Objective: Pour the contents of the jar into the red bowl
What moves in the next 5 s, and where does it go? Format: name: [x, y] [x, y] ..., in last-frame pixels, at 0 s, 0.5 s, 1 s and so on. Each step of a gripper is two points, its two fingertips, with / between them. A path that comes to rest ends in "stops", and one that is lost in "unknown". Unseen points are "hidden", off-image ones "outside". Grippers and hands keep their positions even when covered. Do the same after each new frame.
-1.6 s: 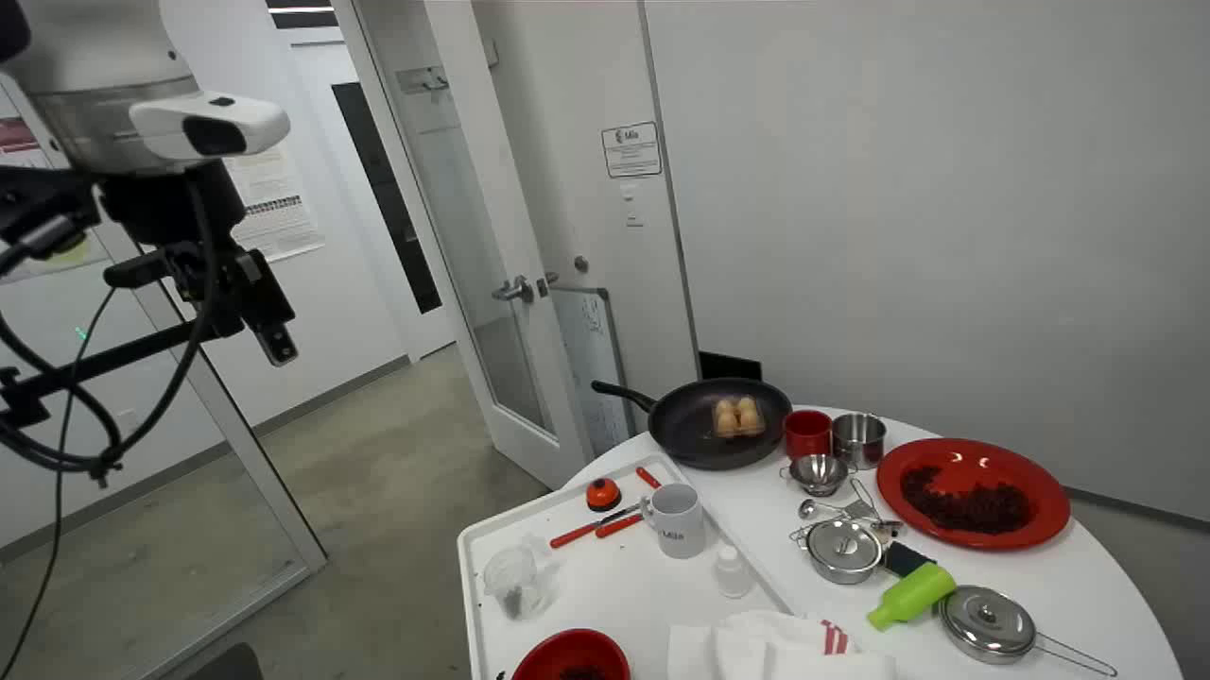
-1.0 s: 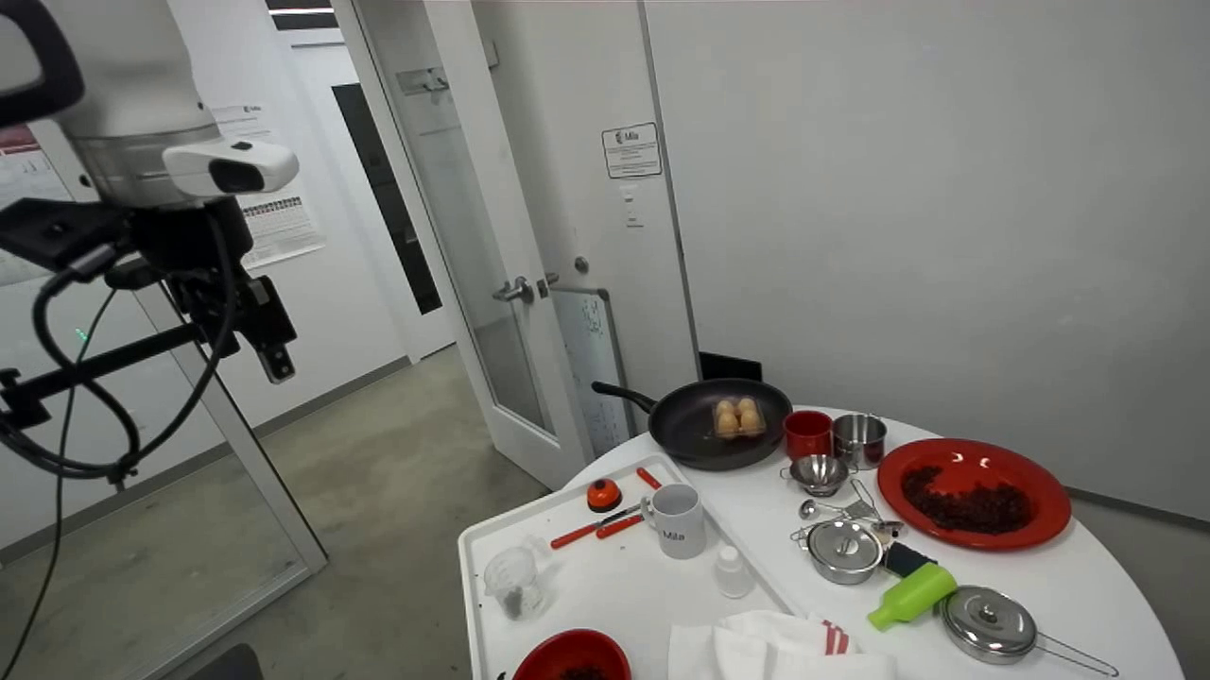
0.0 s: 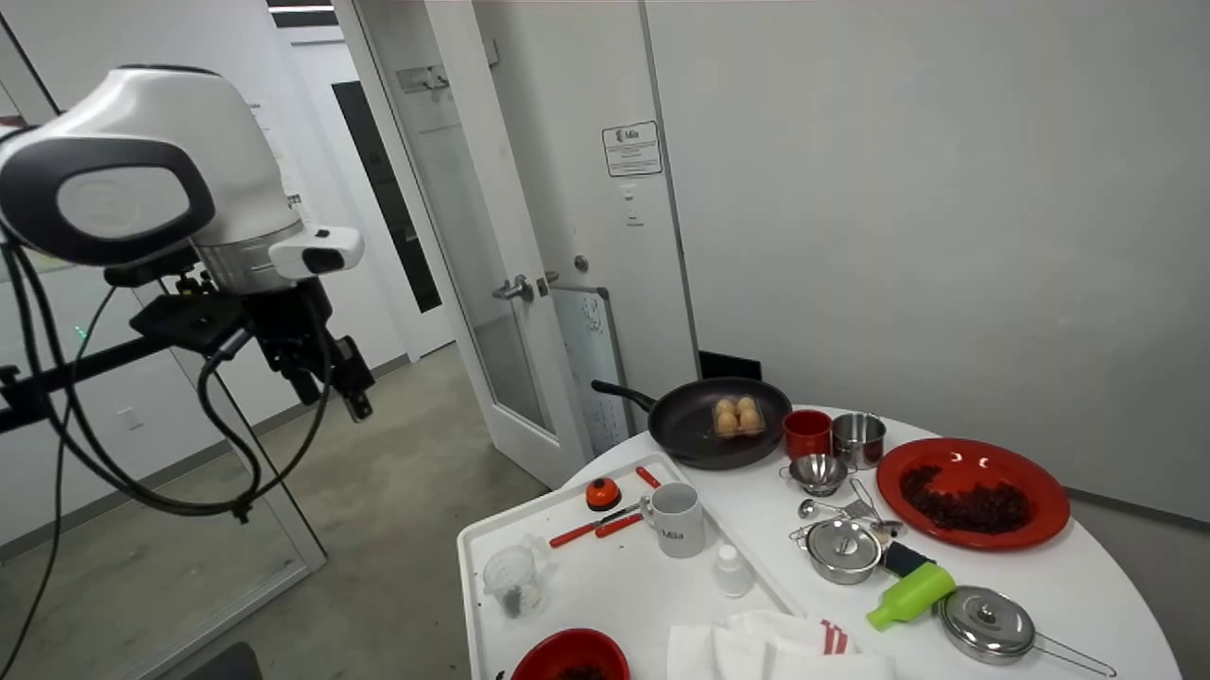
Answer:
gripper: [364, 419]/[318, 403] [430, 432]/[384, 439] [495, 440]/[458, 452] [507, 459]/[473, 459] [520, 503]/[486, 498] [527, 521]/[493, 516] [537, 535]/[508, 530] [523, 565]/[494, 560] [517, 566]/[482, 561] [536, 542]/[503, 539] [542, 542]/[509, 540]

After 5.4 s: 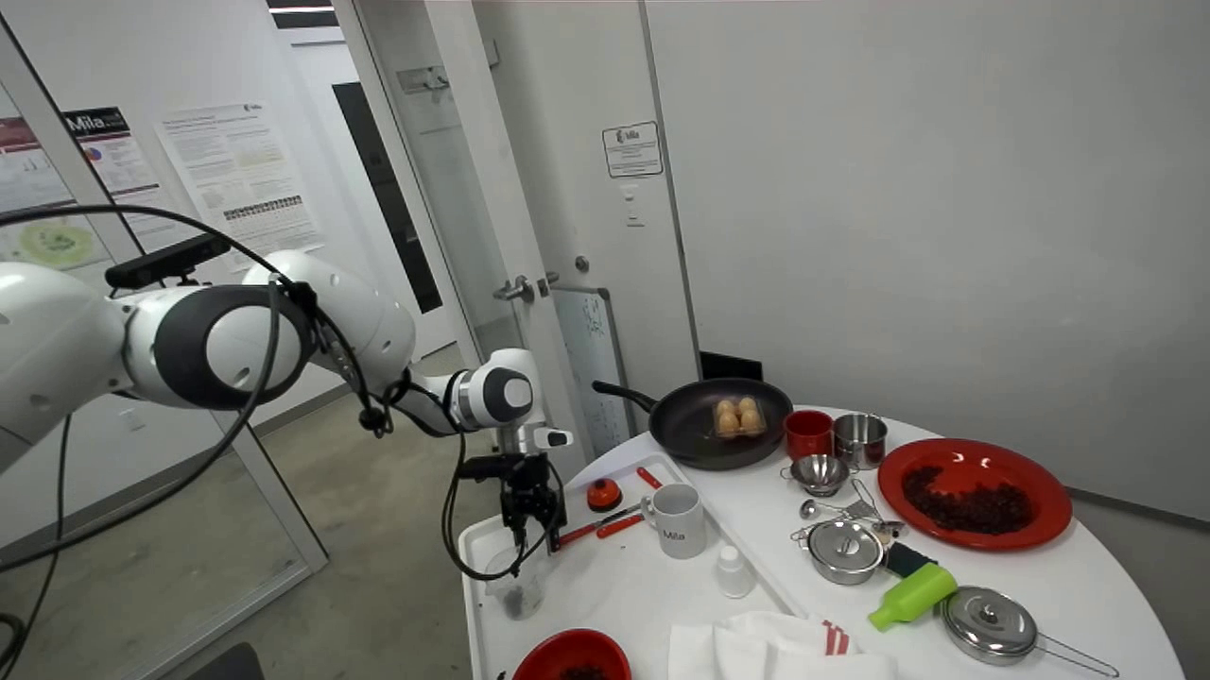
clear plastic measuring jar: [514, 582] [512, 581] [511, 567] [507, 545] [499, 567] [482, 589] [470, 600] [471, 631] [485, 664] [514, 670] [513, 632]
gripper: [553, 555]/[524, 553] [549, 557]/[539, 556] [547, 548]/[538, 547] [551, 517]/[541, 516] [551, 544]/[542, 540] [540, 575]/[531, 567] [527, 599]/[524, 587] [523, 648]/[528, 633] outside outside [541, 624]/[554, 612]

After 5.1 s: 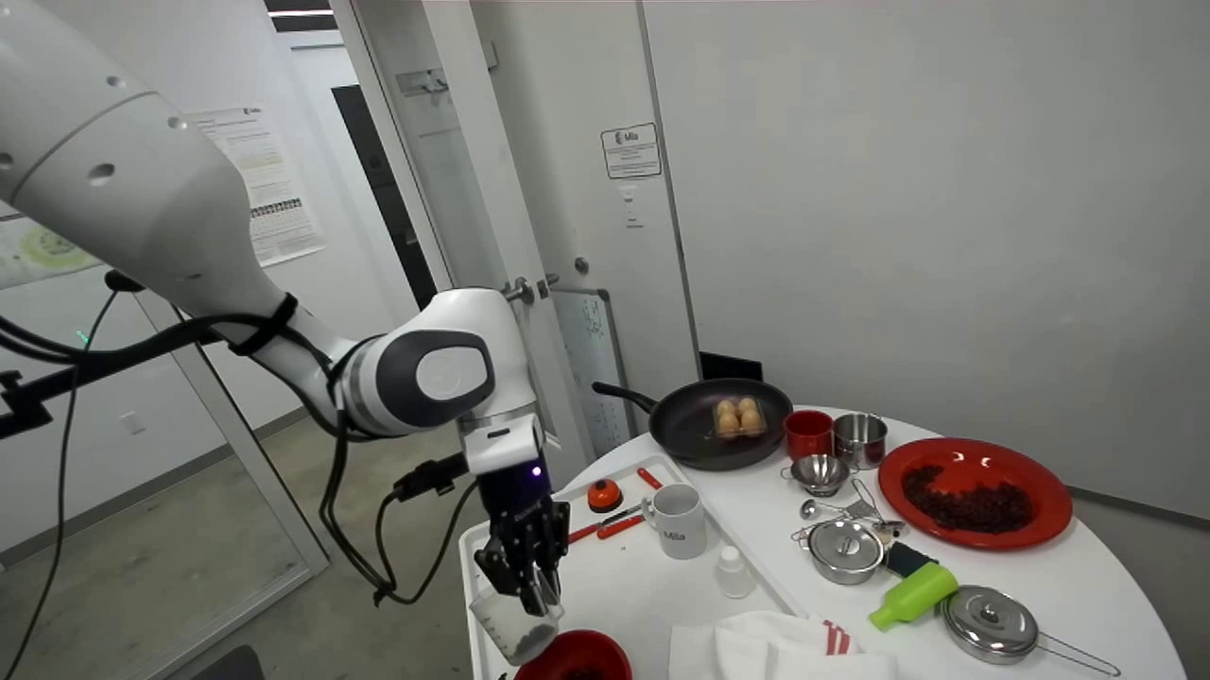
clear plastic measuring jar: [512, 621] [512, 628] [510, 633] [536, 635] [570, 637] [577, 644] [571, 649] [567, 637] [564, 615] [558, 607] [549, 600]
gripper: [539, 617]/[552, 605] [539, 616]/[553, 606] [536, 614]/[551, 606] [562, 611]/[575, 604] [596, 601]/[610, 596] [600, 599]/[613, 597] [596, 599]/[608, 599] [583, 583]/[598, 582] [558, 552]/[577, 549] [543, 545]/[563, 541] [532, 536]/[553, 533]

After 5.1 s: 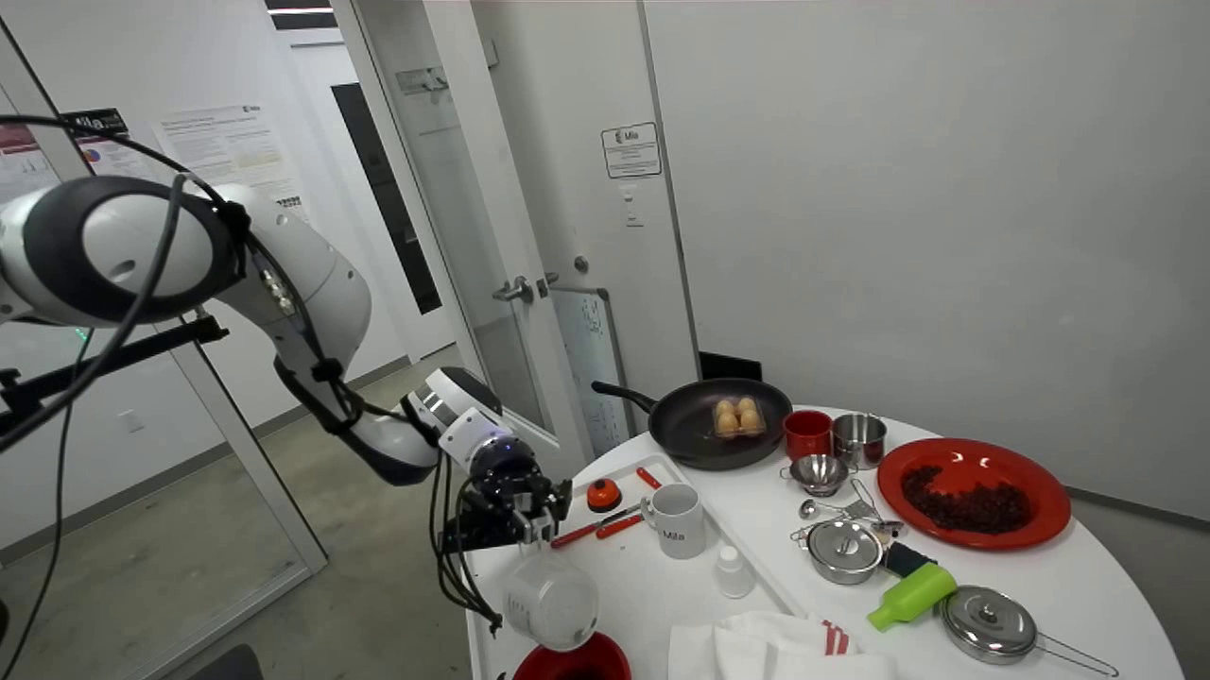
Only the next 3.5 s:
clear plastic measuring jar: [548, 599] [566, 616] [579, 618] [577, 605] [560, 586] [534, 574] [506, 585] [493, 597]
gripper: [531, 535]/[553, 532] [560, 560]/[577, 557] [592, 575]/[603, 572] [598, 567]/[603, 563] [591, 551]/[590, 547] [568, 543]/[563, 538] [534, 551]/[525, 547] [544, 581]/[535, 577]

